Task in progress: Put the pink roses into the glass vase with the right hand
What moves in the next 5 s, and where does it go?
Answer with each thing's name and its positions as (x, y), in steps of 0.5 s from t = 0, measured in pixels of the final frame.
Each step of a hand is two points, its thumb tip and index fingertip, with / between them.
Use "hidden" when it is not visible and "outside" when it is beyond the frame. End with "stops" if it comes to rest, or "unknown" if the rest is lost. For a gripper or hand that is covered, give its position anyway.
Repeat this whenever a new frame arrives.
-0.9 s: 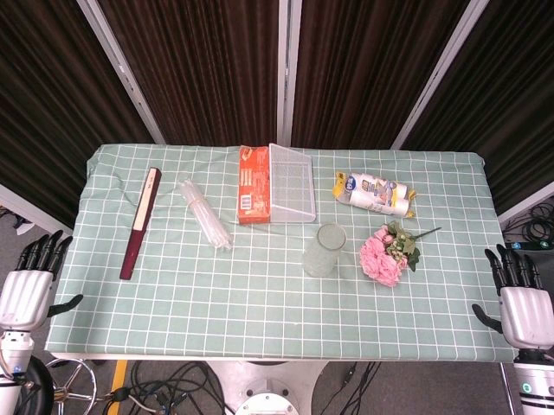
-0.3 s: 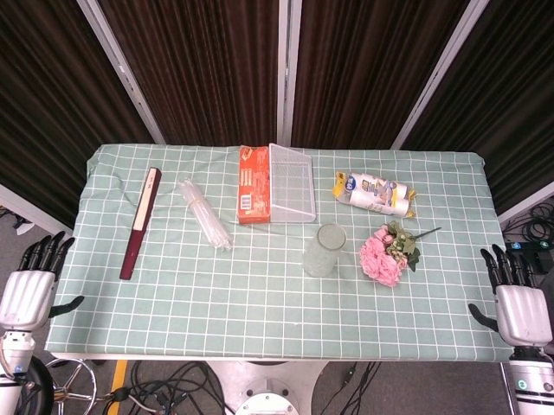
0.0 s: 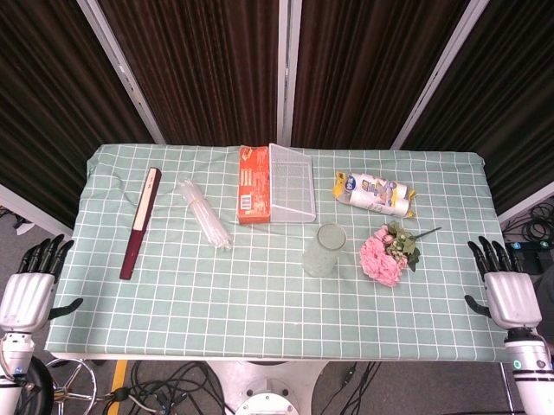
pink rose bouquet: (390, 253) (390, 253) (390, 253) (390, 253) (392, 253) (397, 249) (410, 215) (398, 192) (373, 205) (370, 205) (353, 216)
left robot hand: (82, 300)/(73, 241) (81, 299)/(72, 241) (78, 301)/(70, 242) (77, 302)/(68, 243) (73, 300)/(62, 241) stops
right robot hand: (466, 297)/(469, 242) (435, 275)/(417, 226) (408, 272)/(383, 226) (394, 270)/(366, 229) (393, 266)/(365, 230) (395, 258)/(375, 229) (416, 227)/(394, 191) (410, 206)/(375, 154) (379, 218)/(341, 167) (374, 217)/(340, 174) (359, 227)/(328, 187)

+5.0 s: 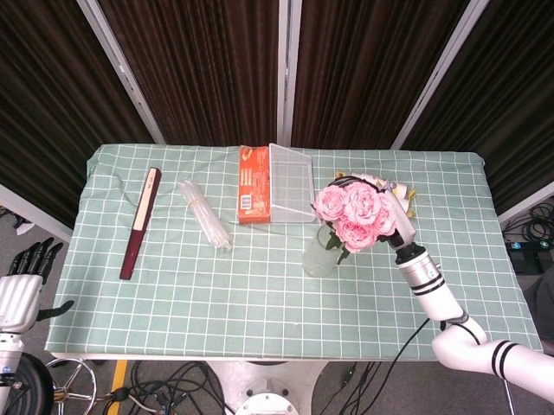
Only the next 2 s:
pink rose bouquet: (353, 216) (334, 241) (340, 241) stops
left robot hand: (73, 302)/(62, 244) (74, 305)/(65, 246) (77, 306)/(68, 247) (80, 305)/(71, 247) (82, 304)/(74, 246)
right robot hand: (359, 227)/(328, 187) (347, 250)/(319, 190) (376, 267)/(361, 206) (423, 287)/(421, 226) (468, 302)/(475, 242)

